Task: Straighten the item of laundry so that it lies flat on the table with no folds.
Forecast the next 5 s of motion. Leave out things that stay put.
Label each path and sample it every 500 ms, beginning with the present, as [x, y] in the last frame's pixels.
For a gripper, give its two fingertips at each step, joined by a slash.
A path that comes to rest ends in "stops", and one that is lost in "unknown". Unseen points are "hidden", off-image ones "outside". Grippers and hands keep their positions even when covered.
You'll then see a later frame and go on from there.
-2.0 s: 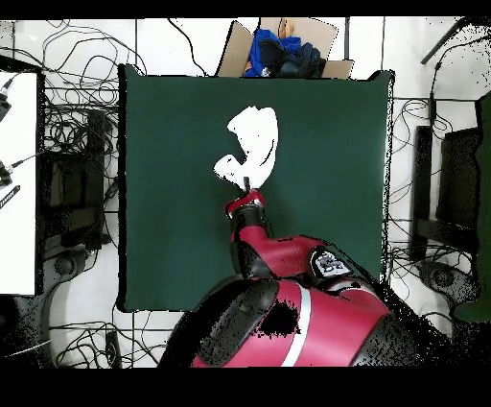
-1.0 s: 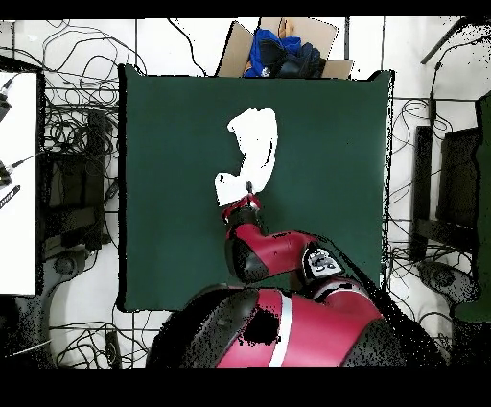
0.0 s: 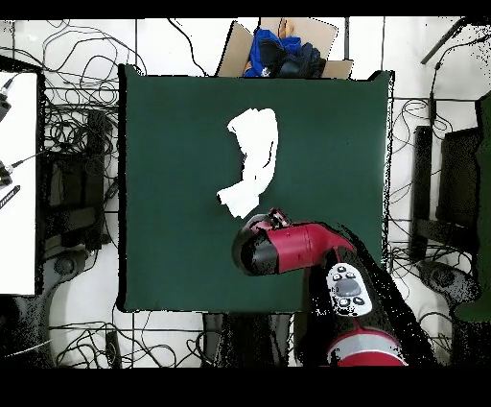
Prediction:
gripper: [264, 222]/[275, 213] [263, 202]/[275, 194] [253, 198]/[265, 191] [246, 221]/[257, 213] [241, 229]/[252, 222] [233, 233]/[243, 226] [233, 233]/[244, 226] [234, 234]/[244, 226] [234, 228]/[244, 221] [231, 217]/[241, 209] [228, 222]/[238, 214]

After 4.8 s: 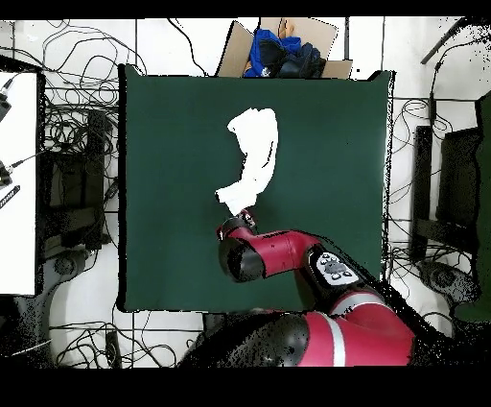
gripper: [228, 219]/[238, 211] [230, 229]/[239, 220] [239, 234]/[248, 226] [248, 226]/[258, 218] [254, 216]/[264, 208] [256, 216]/[266, 208] [247, 213]/[257, 206] [236, 213]/[246, 205] [223, 207]/[232, 199] [221, 201]/[231, 193] [222, 199]/[232, 191]

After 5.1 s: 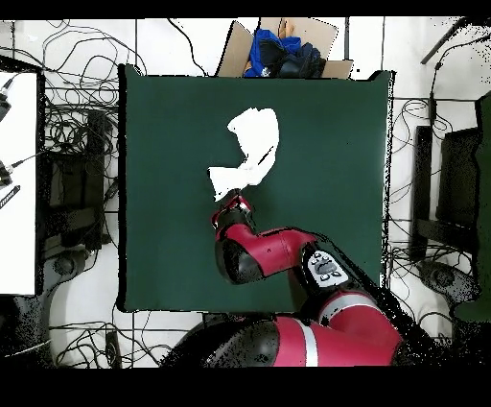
gripper: [222, 199]/[232, 191] [222, 197]/[232, 188] [222, 187]/[232, 178] [225, 184]/[235, 176] [224, 187]/[235, 179] [222, 194]/[232, 185] [220, 198]/[230, 189] [228, 196]/[228, 196] [234, 195]/[234, 195] [262, 201]/[262, 201] [269, 208]/[269, 208]

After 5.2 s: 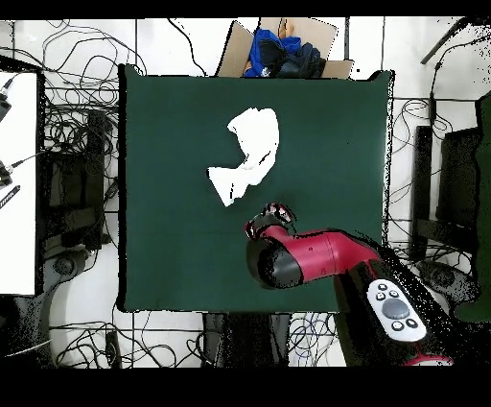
gripper: [264, 208]/[264, 208] [247, 216]/[247, 216] [237, 219]/[237, 219] [232, 215]/[232, 215] [218, 206]/[218, 206] [219, 201]/[219, 201] [222, 194]/[222, 194] [227, 186]/[227, 186] [237, 197]/[243, 186] [243, 200]/[250, 189] [255, 201]/[263, 190]

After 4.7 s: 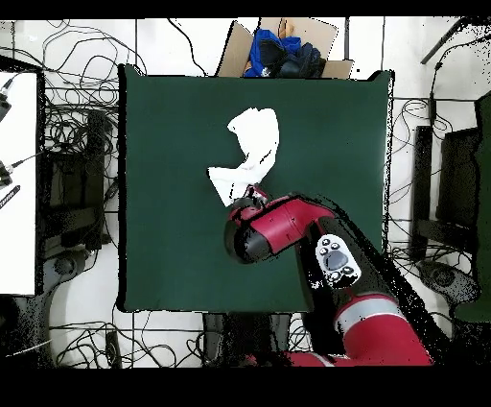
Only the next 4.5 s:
gripper: [248, 200]/[255, 189] [256, 201]/[264, 191] [245, 196]/[253, 186] [235, 199]/[242, 188] [229, 197]/[237, 186] [230, 195]/[238, 185] [233, 190]/[233, 190] [233, 190]/[233, 190] [236, 189]/[236, 189] [243, 187]/[243, 187]

